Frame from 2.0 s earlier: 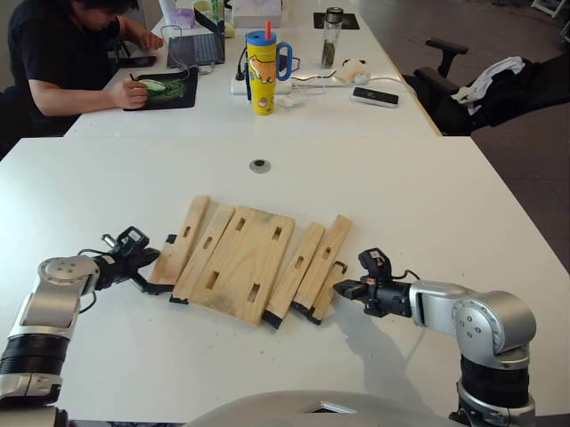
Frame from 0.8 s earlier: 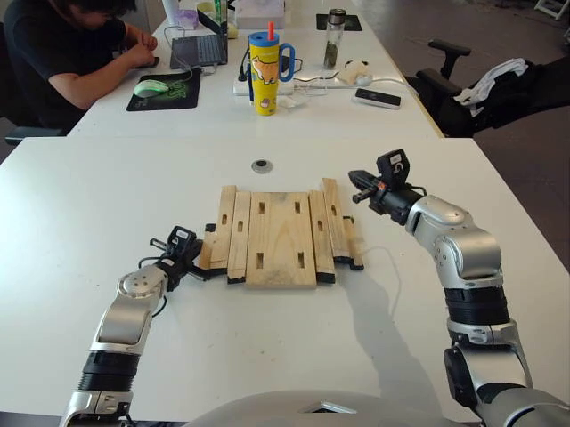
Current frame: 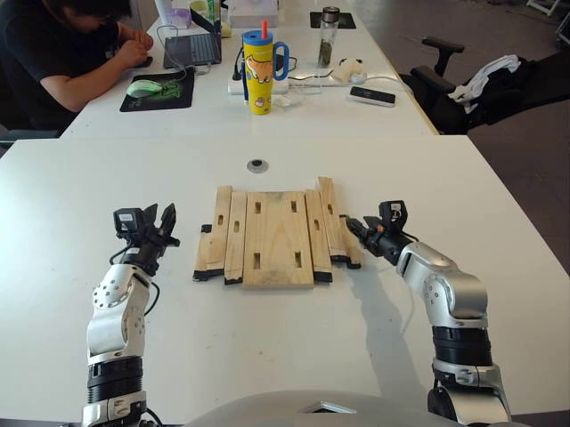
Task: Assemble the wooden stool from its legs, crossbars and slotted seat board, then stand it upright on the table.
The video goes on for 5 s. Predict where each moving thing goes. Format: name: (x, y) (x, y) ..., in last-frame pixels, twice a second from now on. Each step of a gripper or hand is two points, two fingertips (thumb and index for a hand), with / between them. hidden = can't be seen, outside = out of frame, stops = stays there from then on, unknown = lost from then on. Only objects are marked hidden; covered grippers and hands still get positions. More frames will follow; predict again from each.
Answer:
short wooden crossbar: (350, 242) (350, 242) (357, 237) (362, 233) (364, 231) (347, 187) (304, 191) (292, 200) (291, 206) (275, 203) (236, 192)
left gripper: (158, 204)/(173, 203) (163, 199)/(178, 198) (166, 200)/(181, 199) (168, 200)/(184, 200) (170, 201)/(185, 201) (229, 195)/(235, 194) (263, 185)/(267, 183) (271, 182)/(275, 182) (273, 180)/(277, 183) (257, 177)/(261, 179) (213, 166)/(218, 169)
right gripper: (346, 220)/(363, 217) (342, 232)/(359, 228) (351, 224)/(368, 220) (357, 221)/(374, 217) (355, 231)/(370, 227) (339, 188)/(354, 184) (299, 197)/(312, 189) (286, 207)/(300, 197) (284, 213)/(297, 202) (292, 214)/(308, 203) (311, 212)/(333, 200)

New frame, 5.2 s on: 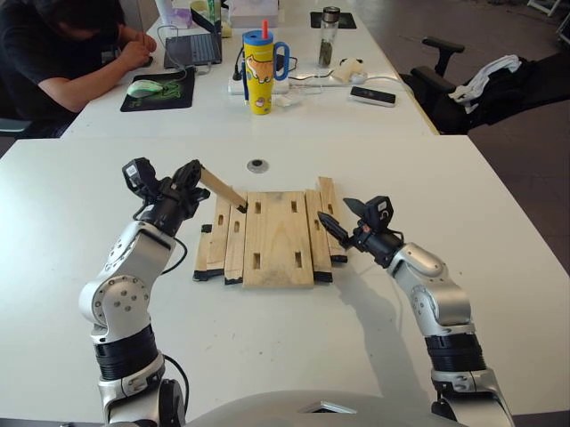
short wooden crossbar: (220, 188) (218, 196) (216, 205) (217, 210) (221, 209) (226, 209) stops
left gripper: (195, 161)/(200, 165) (194, 171)/(200, 174) (194, 181)/(200, 184) (197, 187)/(204, 190) (208, 186)/(214, 189) (218, 186)/(224, 188) (198, 120)/(213, 121) (209, 103)/(215, 101) (219, 142)/(225, 141) (215, 142)/(229, 143) (214, 149)/(233, 151)
right gripper: (318, 212)/(343, 198) (313, 213)/(338, 200) (309, 214)/(333, 201) (304, 217)/(328, 203) (299, 222)/(323, 207) (294, 226)/(318, 211) (293, 226)/(317, 212) (287, 223)/(311, 209) stops

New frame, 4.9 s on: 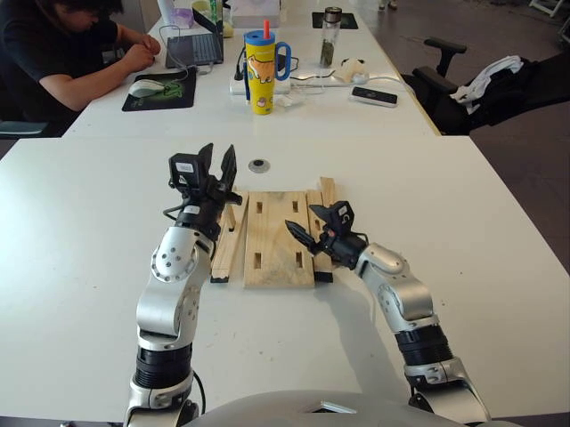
wooden stool leg: (230, 236) (231, 236) (235, 235) (253, 221) (288, 201) (305, 205) (311, 214) (312, 217) (324, 233) (409, 175) (395, 174)
short wooden crossbar: (226, 208) (227, 208) (229, 207) (237, 189) (258, 163) (271, 165) (277, 175) (278, 179) (287, 200) (375, 139) (357, 146)
left gripper: (212, 142)/(232, 144) (220, 176)/(234, 178) (221, 183)/(229, 186) (228, 164)/(236, 167) (248, 136)/(256, 139) (261, 137)/(269, 140) (267, 147)/(274, 150) (257, 143)/(264, 145) (219, 133)/(225, 133) (268, 233)/(271, 259) (285, 251)/(288, 280)
right gripper: (285, 220)/(309, 206) (278, 223)/(302, 208) (276, 223)/(299, 208) (293, 211)/(308, 204) (325, 184)/(322, 194) (344, 166)/(328, 186) (339, 167)/(324, 180) (335, 175)/(327, 181) (343, 189)/(334, 195) (437, 138)/(426, 148) (416, 142)/(408, 146)

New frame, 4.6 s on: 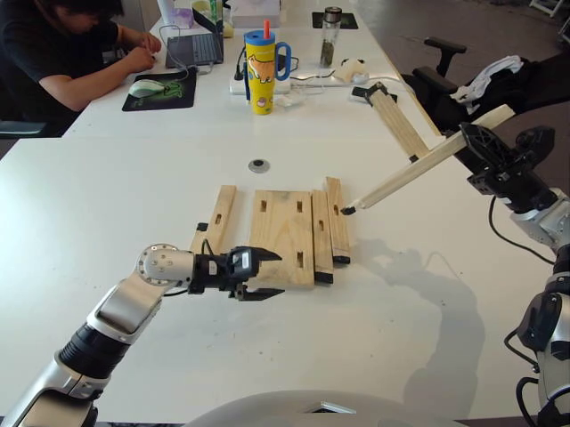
slotted wooden seat board: (281, 238) (278, 229) (275, 226) (273, 226) (270, 227) (268, 230) (266, 229) (265, 226) (265, 225) (254, 222) (255, 224)
wooden stool leg: (429, 160) (386, 178) (352, 190) (327, 197) (312, 205) (311, 214) (310, 214) (308, 212) (307, 211) (291, 209) (290, 210)
short wooden crossbar: (396, 123) (347, 151) (311, 172) (284, 188) (267, 208) (266, 219) (265, 218) (263, 216) (262, 215) (246, 211) (245, 211)
left gripper: (282, 258)/(285, 291) (286, 249)/(288, 277) (285, 246)/(287, 272) (282, 246)/(284, 273) (280, 247)/(282, 274) (278, 251)/(282, 277) (277, 249)/(281, 275) (276, 246)/(279, 271) (275, 243)/(278, 268) (262, 240)/(265, 266) (261, 241)/(265, 267)
right gripper: (460, 125)/(449, 136) (404, 146)/(398, 148) (361, 162)/(358, 157) (328, 176)/(327, 164) (307, 197)/(305, 177) (304, 229)/(302, 210) (298, 196)/(298, 185) (291, 148)/(292, 147) (332, 96)/(333, 102) (333, 203)/(337, 203) (347, 232)/(352, 229)
hand on the left: (150, 55)/(155, 59) (148, 56)/(154, 59) (147, 56)/(153, 60) (147, 56)/(152, 60) (145, 57)/(151, 61) (149, 62)/(154, 66) (148, 65)/(153, 68) (145, 67)/(150, 71) (144, 67)/(149, 71) (142, 67)/(147, 72) (149, 68)/(155, 71)
hand on the right: (146, 44)/(154, 51) (145, 44)/(153, 51) (144, 44)/(152, 51) (144, 45)/(152, 51) (142, 47)/(150, 53) (144, 52)/(152, 58) (144, 55)/(152, 60) (143, 56)/(151, 62) (143, 56)/(151, 61) (141, 56)/(149, 61) (148, 57)/(156, 61)

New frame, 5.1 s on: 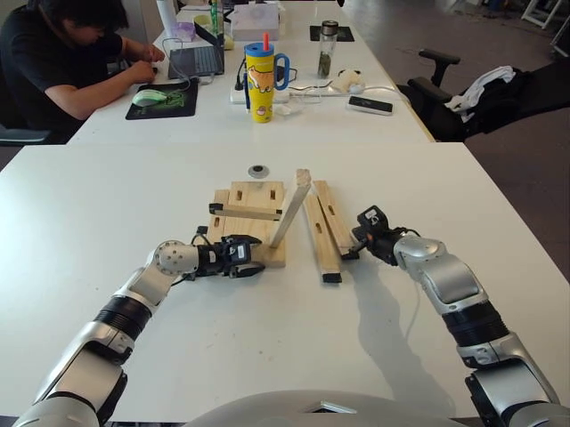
slotted wooden seat board: (256, 224) (270, 229) (270, 237) (270, 237) (270, 237) (269, 231) (266, 221) stops
wooden stool leg: (290, 211) (311, 217) (313, 225) (313, 225) (313, 225) (312, 218) (307, 206) stops
wooden stool leg: (322, 238) (324, 238) (322, 238) (318, 243) (319, 242) (322, 240) (336, 208) (349, 130) (337, 111) (317, 187) (297, 264)
short wooden crossbar: (246, 212) (267, 219) (266, 229) (266, 229) (266, 229) (267, 222) (264, 211) stops
left gripper: (262, 241)/(265, 267) (279, 247)/(284, 273) (280, 256)/(287, 282) (278, 257)/(286, 282) (278, 257)/(287, 281) (279, 249)/(287, 274) (276, 239)/(283, 263) (269, 244)/(280, 271) (267, 245)/(280, 274) (267, 231)/(274, 253) (266, 218)/(267, 231)
right gripper: (352, 231)/(357, 229) (327, 237)/(338, 231) (324, 257)/(339, 250) (318, 262)/(337, 255) (319, 264)/(337, 255) (321, 260)/(338, 252) (331, 229)/(349, 224) (342, 162)/(358, 162) (340, 149)/(346, 150) (336, 226)/(339, 213) (333, 303)/(332, 276)
hand on the left: (151, 68)/(157, 71) (157, 66)/(162, 70) (152, 69)/(158, 73) (151, 71)/(156, 75) (152, 72)/(158, 75) (154, 72)/(159, 75) (151, 70)/(156, 73) (146, 64)/(151, 68) (146, 58)/(151, 62) stops
hand on the right: (150, 57)/(158, 61) (157, 56)/(165, 60) (151, 59)/(159, 63) (150, 61)/(158, 66) (151, 62)/(159, 66) (153, 62)/(161, 66) (150, 59)/(158, 64) (144, 52)/(152, 57) (145, 46)/(154, 50) stops

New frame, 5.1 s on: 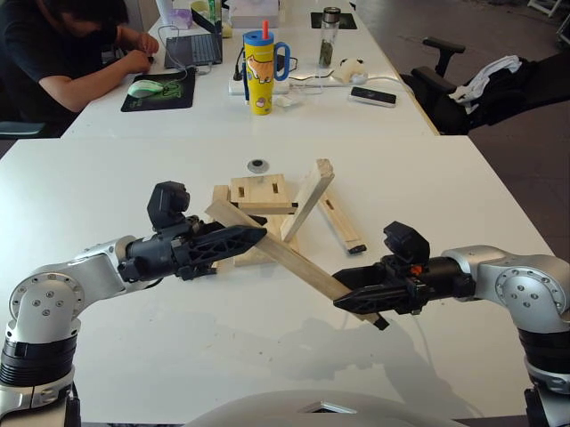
slotted wooden seat board: (264, 219) (264, 219) (264, 219) (268, 210) (269, 208) (269, 208) (269, 208) (269, 209) (270, 209) (271, 210) (274, 211)
wooden stool leg: (306, 202) (306, 202) (309, 202) (316, 186) (318, 181) (318, 181) (318, 181) (319, 183) (319, 184) (322, 185) (325, 187)
wooden stool leg: (297, 264) (279, 269) (205, 245) (178, 219) (188, 210) (204, 205) (219, 200) (227, 199) (234, 197) (239, 197) (243, 199)
short wooden crossbar: (261, 208) (261, 208) (262, 208) (273, 195) (276, 192) (276, 192) (276, 192) (277, 193) (278, 193) (280, 194) (283, 194)
left gripper: (267, 220)/(267, 231) (252, 228)/(253, 237) (185, 215)/(190, 223) (157, 195)/(165, 202) (170, 188)/(178, 198) (190, 183)/(197, 199) (209, 179)/(216, 199) (222, 175)/(228, 196) (234, 172)/(239, 193) (242, 172)/(246, 192) (247, 173)/(250, 193)
right gripper: (333, 303)/(332, 276) (345, 288)/(334, 266) (275, 285)/(285, 267) (287, 258)/(305, 245) (287, 243)/(303, 234) (277, 234)/(291, 227) (268, 225)/(280, 220) (274, 229)/(287, 223) (280, 233)/(294, 226) (273, 218)/(285, 212) (258, 190)/(267, 186)
hand on the left: (145, 58)/(151, 62) (144, 57)/(150, 62) (140, 58)/(144, 64) (142, 56)/(146, 63) (143, 56)/(147, 62) (144, 55)/(148, 61) (144, 55)/(149, 61) (146, 56)/(151, 61) (148, 57)/(152, 62) (152, 59)/(157, 64) (158, 63)/(163, 67)
hand on the right: (143, 47)/(151, 52) (143, 46)/(151, 52) (146, 47)/(155, 52) (146, 46)/(155, 51) (146, 46)/(155, 50) (146, 45)/(155, 50) (146, 44)/(155, 50) (149, 46)/(158, 52) (152, 48)/(160, 54) (157, 51)/(165, 56) (162, 55)/(170, 59)

